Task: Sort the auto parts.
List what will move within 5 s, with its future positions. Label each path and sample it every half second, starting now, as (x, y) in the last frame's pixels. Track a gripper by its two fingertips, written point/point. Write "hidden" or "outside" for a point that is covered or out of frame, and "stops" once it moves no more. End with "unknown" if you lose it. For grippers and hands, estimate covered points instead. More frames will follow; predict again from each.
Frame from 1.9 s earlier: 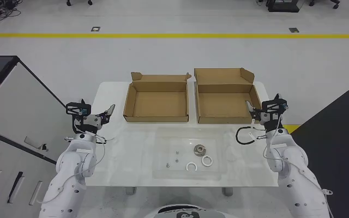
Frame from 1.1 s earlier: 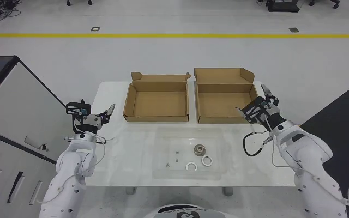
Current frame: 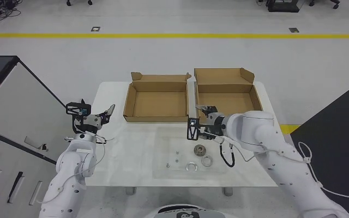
white ring: (191, 167) (191, 167) (191, 167) (191, 167) (191, 167) (191, 167) (191, 167) (190, 166) (189, 163) (193, 156) (198, 153)
right gripper: (196, 137)/(196, 106) (198, 150)/(195, 120) (199, 162)/(194, 132) (196, 163)/(192, 134) (194, 168)/(190, 139) (191, 169)/(189, 144) (190, 168)/(189, 152) (190, 167)/(189, 157) (189, 165)/(189, 158) (193, 158)/(193, 151) (198, 155)/(198, 148)

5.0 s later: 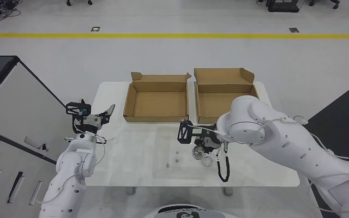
white ring: (198, 153) (201, 141) (204, 130) (245, 130) (251, 131) (259, 105) (254, 97) (248, 96) (231, 104) (239, 99) (232, 93)
right gripper: (198, 155)/(198, 148) (202, 146)/(200, 137) (206, 137)/(202, 125) (234, 145)/(243, 125) (239, 149)/(249, 128) (245, 128)/(259, 112) (241, 122)/(254, 106) (236, 122)/(247, 104) (222, 128)/(230, 107) (228, 125)/(239, 105) (224, 115)/(231, 98)

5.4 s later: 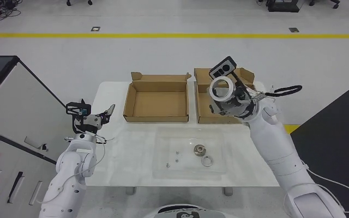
white ring: (222, 89) (229, 81) (216, 68) (209, 85) (210, 93) (210, 100) (210, 106) (210, 106) hidden hidden (210, 106)
right gripper: (216, 107)/(219, 92) (227, 87)/(229, 81) (215, 71)/(216, 65) (209, 88)/(209, 82) (209, 95)/(210, 89) (209, 101)/(210, 96) (208, 106)/(210, 100) (205, 100)/(207, 95) (199, 117)/(203, 113) (194, 139)/(202, 135) (193, 147)/(207, 143)

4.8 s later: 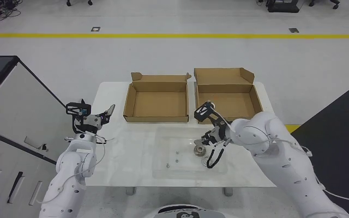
right gripper: (194, 142)/(206, 140) (191, 152)/(207, 147) (191, 155)/(206, 148) (194, 154)/(205, 148) (195, 153)/(205, 149) (195, 152)/(204, 149) (194, 154)/(203, 150) stops

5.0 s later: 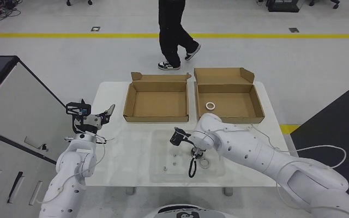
metal flange hub: (197, 153) (195, 154) (194, 155) (193, 154) (195, 148) (198, 142) (206, 132) (217, 130) (230, 133) (232, 134) (229, 122)
right gripper: (194, 155)/(201, 152) (192, 156)/(199, 153) (191, 157)/(198, 154) (190, 156)/(197, 153) (192, 151)/(198, 147) (195, 145)/(200, 140) (207, 135)/(207, 128) (218, 133)/(219, 124) (228, 135)/(235, 125) (229, 135)/(237, 125) (227, 126)/(235, 116)

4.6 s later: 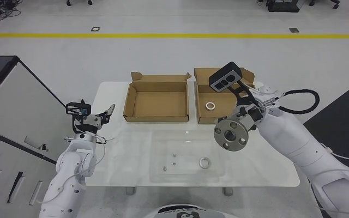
metal flange hub: (231, 134) (228, 119) (226, 104) (244, 89) (239, 91) (242, 90) (257, 84) (248, 82) (233, 80) (231, 80) (229, 82)
right gripper: (228, 135)/(237, 125) (226, 124)/(234, 113) (224, 112)/(232, 101) (239, 101)/(248, 90) (235, 103)/(245, 92) (237, 103)/(247, 92) (249, 99)/(260, 88) (243, 95)/(252, 85) (233, 88)/(238, 80) (230, 85)/(233, 79) (228, 85)/(229, 80)

